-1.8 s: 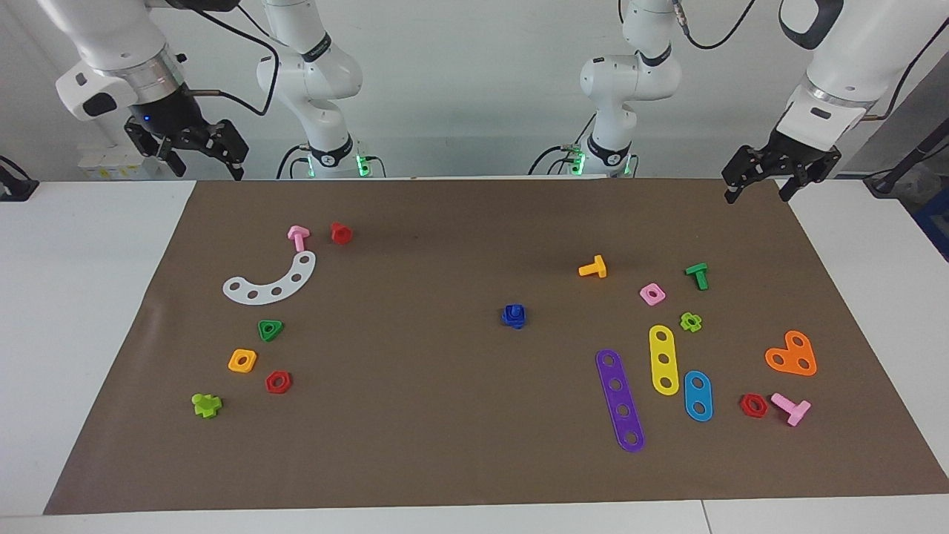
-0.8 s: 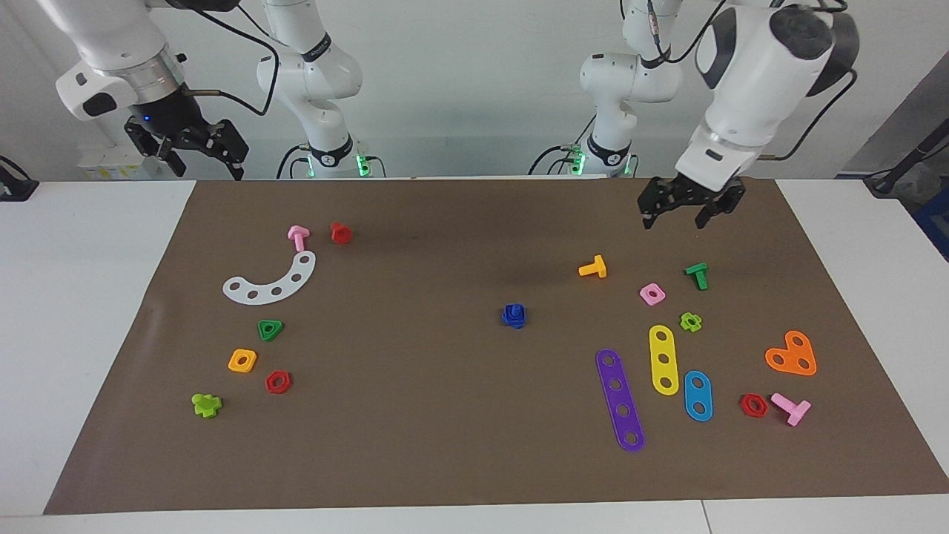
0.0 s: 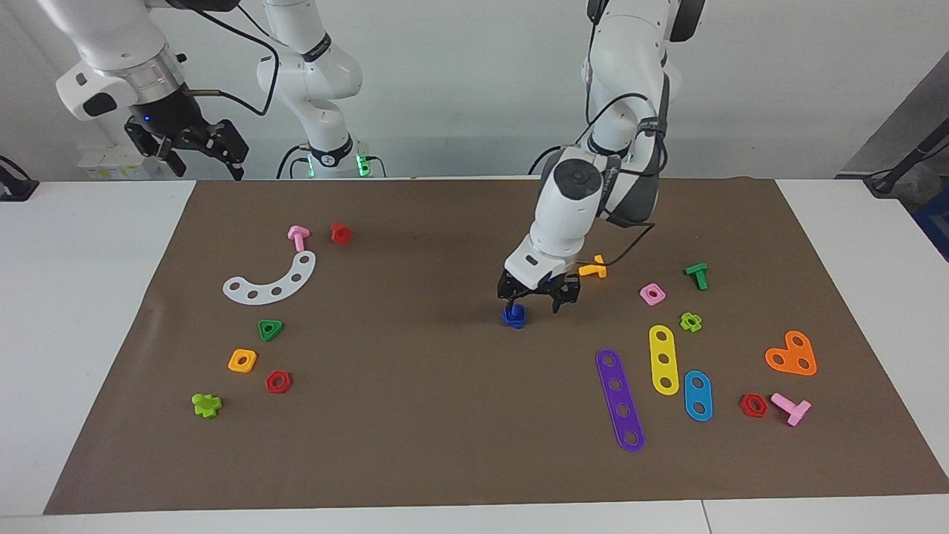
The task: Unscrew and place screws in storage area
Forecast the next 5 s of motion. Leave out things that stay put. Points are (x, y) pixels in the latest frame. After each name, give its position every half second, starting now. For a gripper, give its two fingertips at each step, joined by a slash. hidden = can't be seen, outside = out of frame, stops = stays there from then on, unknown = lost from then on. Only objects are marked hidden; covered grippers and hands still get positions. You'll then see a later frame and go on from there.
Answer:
blue square nut: (515, 313) (515, 313) (515, 313) (515, 312) (514, 311) (521, 310) (578, 320) (600, 317) stops
robot's left gripper: (511, 307)/(553, 310) (498, 312)/(538, 317) (498, 311)/(533, 318) (500, 312)/(526, 318) (504, 314)/(523, 318) (504, 310)/(524, 315) (571, 318)/(591, 320) (596, 310)/(615, 314) (599, 311)/(638, 317) (688, 287)/(733, 288) (716, 228)/(763, 226)
robot's right gripper: (183, 172)/(237, 176) (183, 172)/(237, 176) (183, 172)/(237, 176) (183, 172)/(237, 176) (183, 172)/(237, 176) (183, 172)/(237, 176) (183, 172)/(237, 176) (183, 172)/(237, 176) (183, 172)/(237, 176) (267, 205)/(320, 209) (436, 275)/(481, 281)

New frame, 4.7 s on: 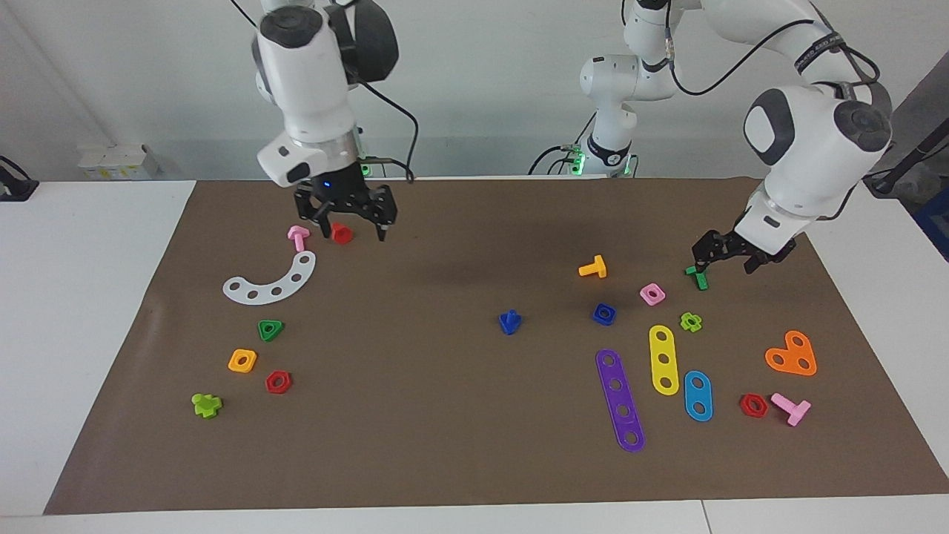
blue triangle-head screw: (510, 322) (510, 322) (510, 322) (510, 322) (504, 323) (425, 325) (334, 335) (310, 329) stops
robot's left gripper: (702, 269)/(748, 269) (722, 214)/(769, 211) stops
robot's right gripper: (330, 234)/(380, 238) (474, 292)/(518, 297) (495, 319)/(528, 321) (497, 318)/(520, 319) (504, 319)/(512, 319) (425, 320)/(434, 321) (328, 329)/(338, 330) (303, 325)/(311, 326) (291, 325)/(316, 327) (224, 280)/(274, 286) (187, 188)/(241, 196)

